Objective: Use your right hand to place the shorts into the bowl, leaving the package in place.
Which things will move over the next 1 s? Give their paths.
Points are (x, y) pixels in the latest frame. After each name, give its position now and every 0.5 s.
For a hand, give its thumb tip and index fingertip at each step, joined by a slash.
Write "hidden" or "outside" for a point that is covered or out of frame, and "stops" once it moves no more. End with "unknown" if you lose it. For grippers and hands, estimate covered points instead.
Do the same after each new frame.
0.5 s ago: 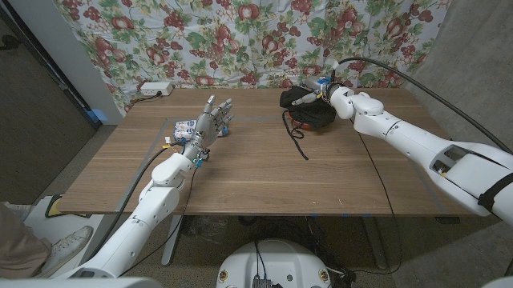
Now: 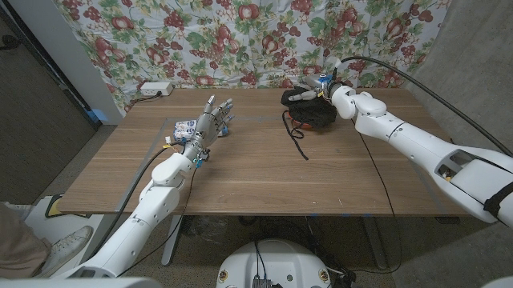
right robot hand: (289, 99)/(293, 83) (291, 86)/(291, 78) (288, 78)/(273, 76)

